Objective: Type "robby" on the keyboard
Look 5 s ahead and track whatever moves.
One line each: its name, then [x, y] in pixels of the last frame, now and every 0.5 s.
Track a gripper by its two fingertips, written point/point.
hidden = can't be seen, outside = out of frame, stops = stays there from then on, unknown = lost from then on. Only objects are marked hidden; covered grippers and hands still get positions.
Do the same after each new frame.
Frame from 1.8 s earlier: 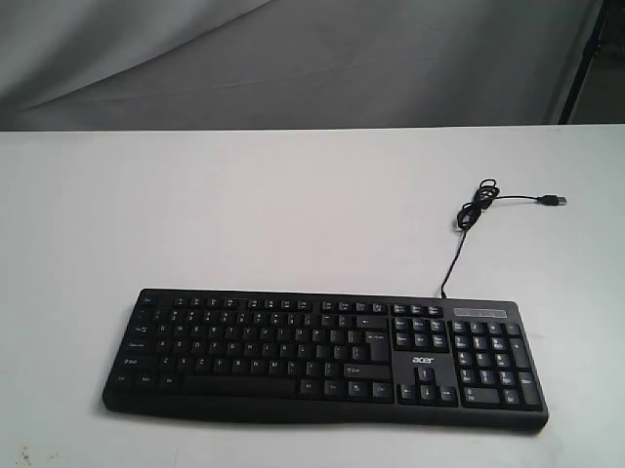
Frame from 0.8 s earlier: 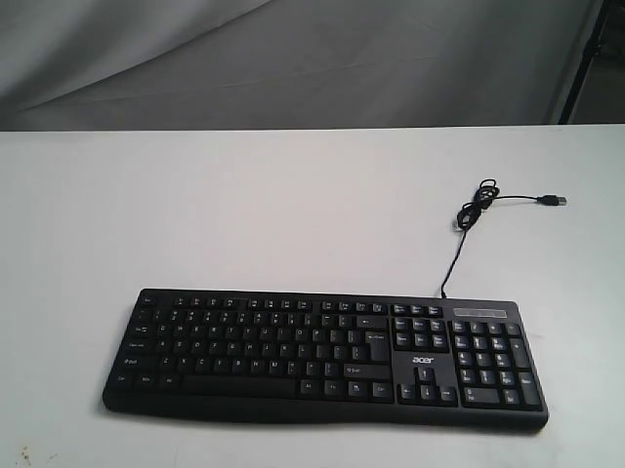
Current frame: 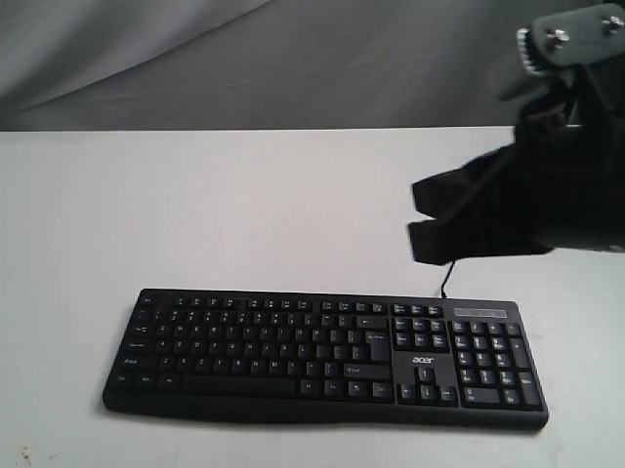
robot's right gripper: [416, 194]/[416, 194] [270, 293]/[270, 293] [201, 289]/[201, 289] [208, 319]/[208, 319] [196, 319]/[196, 319] [205, 334]/[205, 334] [256, 304]/[256, 304] [295, 324]/[295, 324] [297, 331]/[297, 331] [296, 330]/[296, 330] [274, 307]/[274, 307]

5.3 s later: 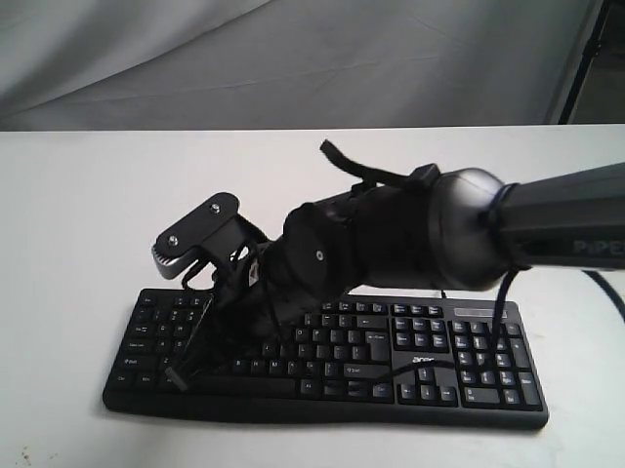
robot's right gripper: [213, 330]/[213, 330] [231, 352]/[231, 352] [230, 348]/[230, 348] [232, 357]/[232, 357] [231, 356]/[231, 356] [234, 363]/[234, 363] [235, 315]/[235, 315] [240, 327]/[240, 327] [244, 332]/[244, 332] [254, 275]/[254, 275] [379, 342]/[379, 342]

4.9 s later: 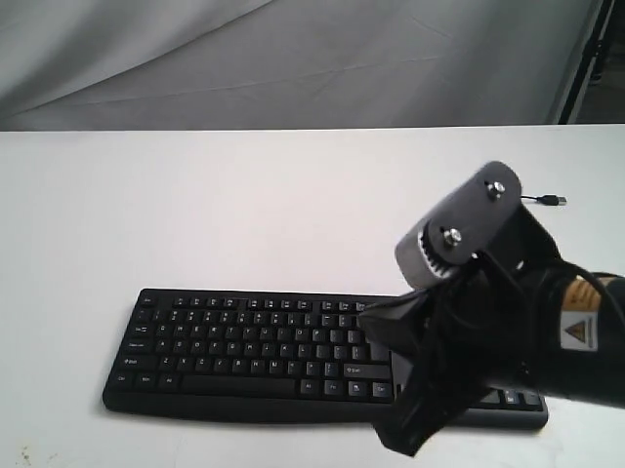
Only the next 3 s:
robot's right gripper: [367, 323]/[367, 323] [417, 274]/[417, 274] outside outside outside outside outside

